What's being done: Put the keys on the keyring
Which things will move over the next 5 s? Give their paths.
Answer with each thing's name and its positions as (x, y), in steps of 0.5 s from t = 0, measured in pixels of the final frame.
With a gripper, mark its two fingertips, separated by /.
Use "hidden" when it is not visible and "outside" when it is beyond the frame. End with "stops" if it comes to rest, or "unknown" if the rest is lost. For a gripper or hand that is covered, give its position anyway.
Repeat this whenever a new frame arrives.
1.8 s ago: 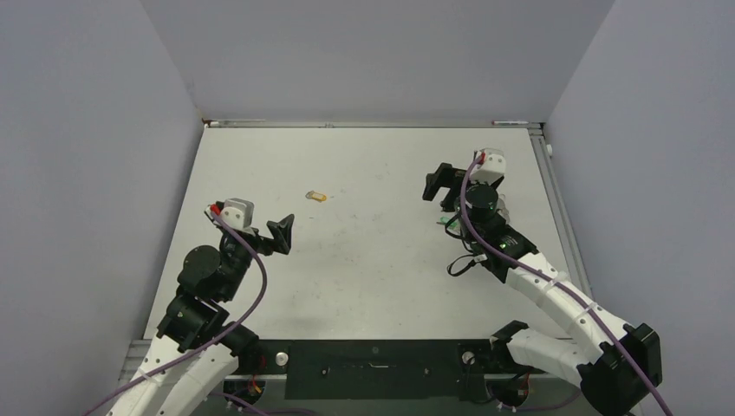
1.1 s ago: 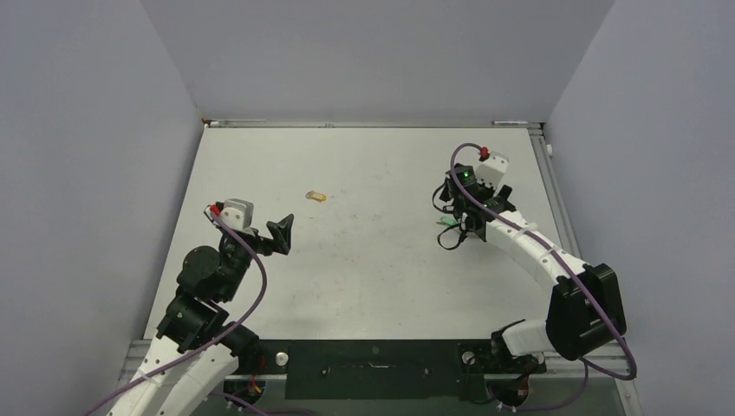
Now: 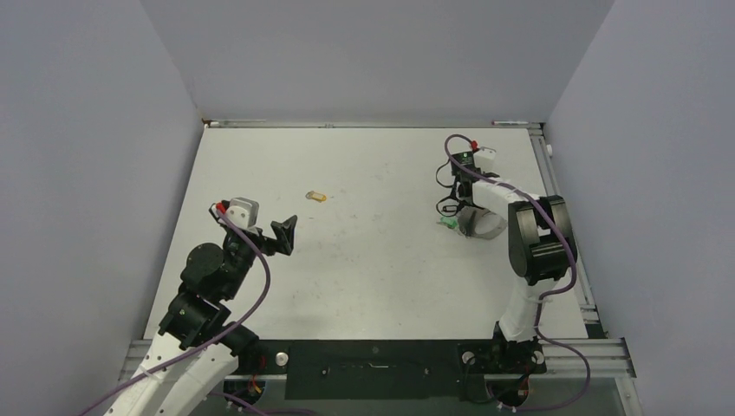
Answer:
large metal keyring with tagged keys: (481, 218) (481, 218) (481, 218) (480, 220) (480, 221) (478, 223) (457, 227) (422, 229) (384, 231) (366, 248) (360, 264)
robot's left gripper: (256, 203)/(296, 215) (257, 203)/(296, 215) (257, 203)/(297, 215) (257, 203)/(297, 215) (257, 203)/(297, 215) (257, 203)/(297, 215) (258, 203)/(297, 216) (277, 205)/(312, 225) (329, 220)/(341, 253) (337, 221)/(342, 251) (344, 229)/(345, 252)
robot's right gripper: (464, 198)/(479, 202) (468, 198)/(481, 201) (471, 198)/(481, 201) (470, 198)/(480, 201) (471, 199)/(476, 201) (466, 202)/(469, 203) (453, 199)/(456, 199) (434, 181)/(437, 181) (401, 191)/(403, 190) (362, 232)/(363, 229) (351, 251)/(351, 247)

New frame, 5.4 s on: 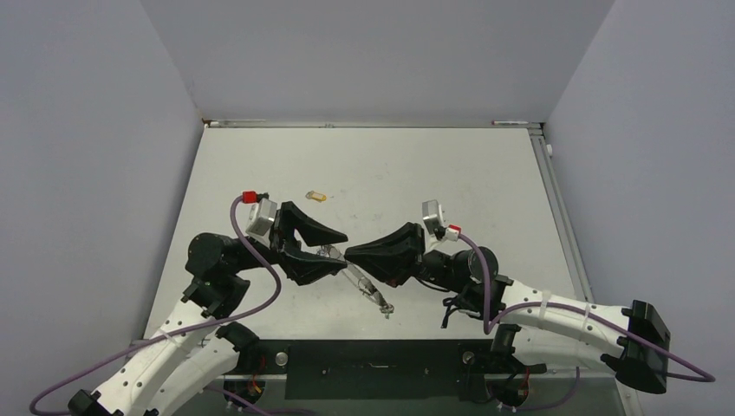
large metal keyring with tagged keys: (355, 276) (359, 280) (359, 283) (359, 286) (358, 278) (356, 269) (351, 258) (325, 248) (312, 270) (313, 276) (313, 276)
robot's left gripper: (348, 237)/(347, 260) (348, 239)/(346, 264) (350, 238)/(347, 270) (348, 250)/(347, 262) (348, 252)/(348, 256) (349, 251)/(349, 254) (345, 236)/(346, 239) (313, 229)/(315, 231) (304, 251)/(307, 252) (311, 259)/(313, 260) (314, 263)/(316, 264)
robot's right gripper: (346, 253)/(346, 249) (347, 254)/(347, 250) (346, 255)/(347, 251) (341, 258)/(342, 254) (341, 254)/(342, 250) (341, 253)/(346, 240) (370, 238)/(385, 217) (358, 251)/(373, 233) (352, 261)/(365, 242) (333, 292)/(339, 266) (323, 288)/(331, 252)

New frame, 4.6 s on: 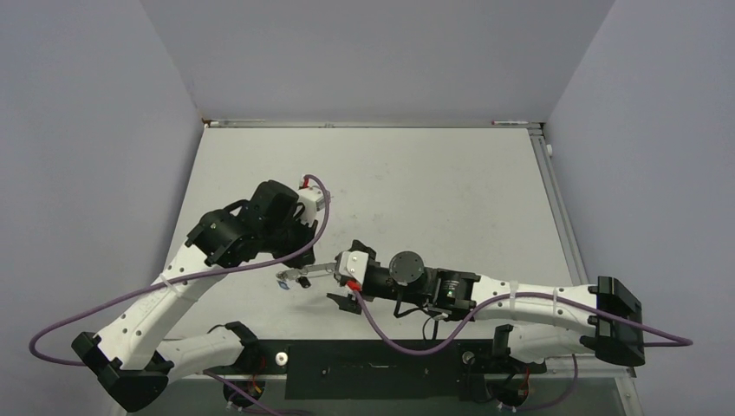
large metal keyring with tagged keys: (315, 272) (312, 277) (312, 280) (313, 281) (314, 280) (315, 281) (318, 279) (336, 301) (368, 347) (372, 357) (369, 368)
robot's left gripper: (311, 259)/(313, 261) (315, 263)/(317, 264) (317, 266)/(319, 267) (317, 266)/(319, 267) (318, 267)/(320, 268) (319, 267)/(321, 269) (320, 268)/(321, 269) (315, 262)/(327, 270) (306, 255)/(322, 267) (294, 244)/(316, 255) (285, 233)/(310, 242)
robot's right gripper: (328, 294)/(336, 258) (322, 286)/(329, 252) (321, 274)/(327, 248) (319, 275)/(322, 257) (318, 276)/(319, 264) (317, 278)/(318, 260) (316, 277)/(316, 269) (320, 276)/(321, 268) (326, 262)/(327, 259) (345, 295)/(370, 280) (343, 341)/(375, 326)

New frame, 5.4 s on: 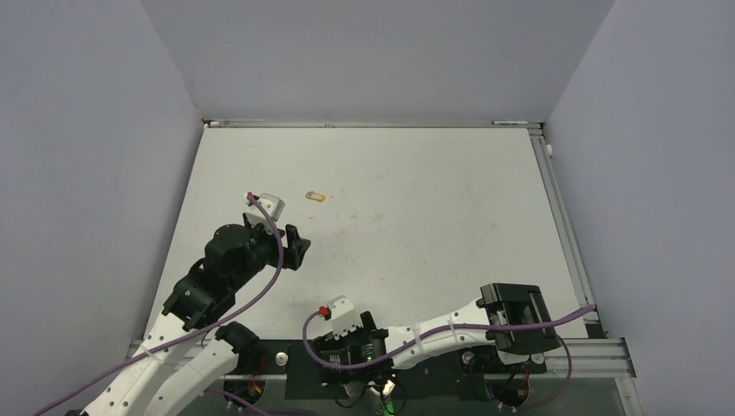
large metal keyring with tagged keys: (366, 378) (366, 376) (369, 342) (374, 295) (379, 279) (381, 274) stops
robot's left gripper: (284, 231)/(308, 240) (284, 231)/(308, 240) (284, 232)/(308, 241) (284, 232)/(308, 241) (295, 238)/(316, 246) (318, 257)/(334, 261) (341, 268)/(352, 271) (354, 269)/(361, 271) stops
robot's right gripper: (333, 359)/(365, 341) (336, 367)/(367, 349) (339, 313)/(369, 303) (351, 266)/(378, 254) (355, 280)/(379, 266) (394, 260)/(421, 255) (412, 263)/(438, 261) (415, 266)/(440, 264) stops

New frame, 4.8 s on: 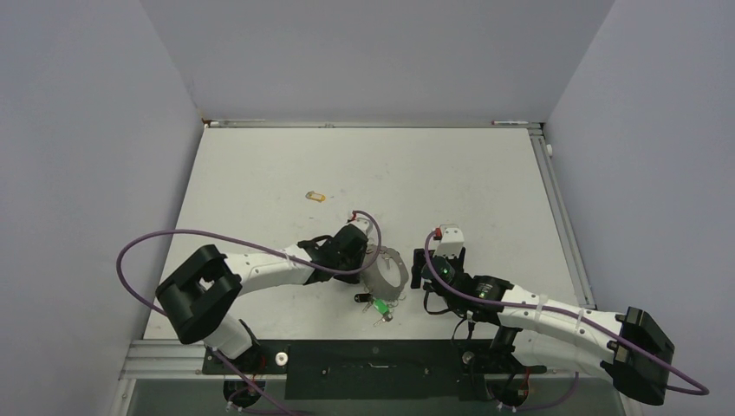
large metal keyring with tagged keys: (384, 272) (383, 272) (381, 271) (377, 270) (375, 271) (374, 271) (373, 271) (371, 273) (368, 276) (361, 282) (355, 293)
robot's left gripper: (354, 274)/(359, 276) (355, 274)/(357, 275) (355, 269)/(357, 270) (354, 270)/(357, 270) (359, 266)/(361, 267) (360, 265)/(362, 266) (360, 265)/(362, 265) (360, 263)/(362, 264) (361, 265)/(363, 265) (358, 262)/(362, 263) (341, 257)/(349, 262)
robot's right gripper: (414, 269)/(439, 267) (414, 269)/(439, 267) (406, 267)/(430, 262) (379, 291)/(396, 276) (371, 291)/(389, 272) (364, 288)/(381, 270) (358, 278)/(372, 265) (360, 270)/(373, 260) (357, 267)/(364, 261) (356, 272)/(363, 265) (353, 291)/(357, 282)

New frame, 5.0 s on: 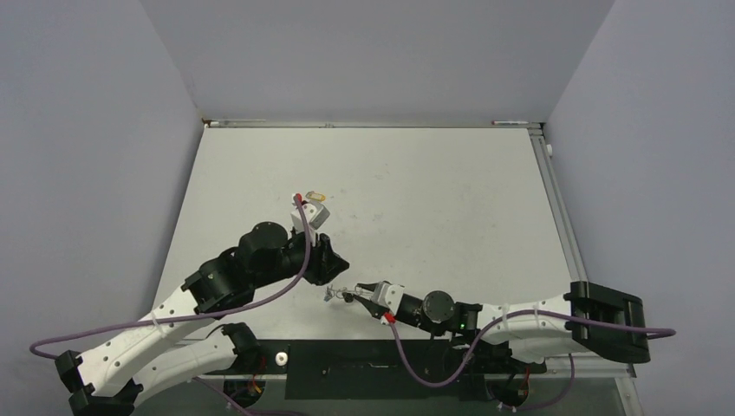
large metal keyring with tagged keys: (355, 294) (357, 307) (355, 308) (355, 311) (357, 311) (356, 295) (354, 283) (358, 284) (364, 288) stops
robot's left gripper: (340, 258)/(348, 264) (341, 280)/(345, 299) (352, 294)/(351, 313) (355, 297)/(354, 313) (358, 306)/(358, 310) (359, 288)/(359, 291) (356, 275)/(356, 277) (354, 277)/(354, 279) (350, 267)/(352, 290) (337, 261)/(342, 291) (349, 270)/(351, 294)
robot's right gripper: (353, 294)/(356, 284) (352, 308)/(353, 298) (351, 310)/(352, 299) (352, 313)/(352, 302) (353, 317)/(353, 306) (354, 298)/(356, 288) (355, 280)/(360, 269) stops

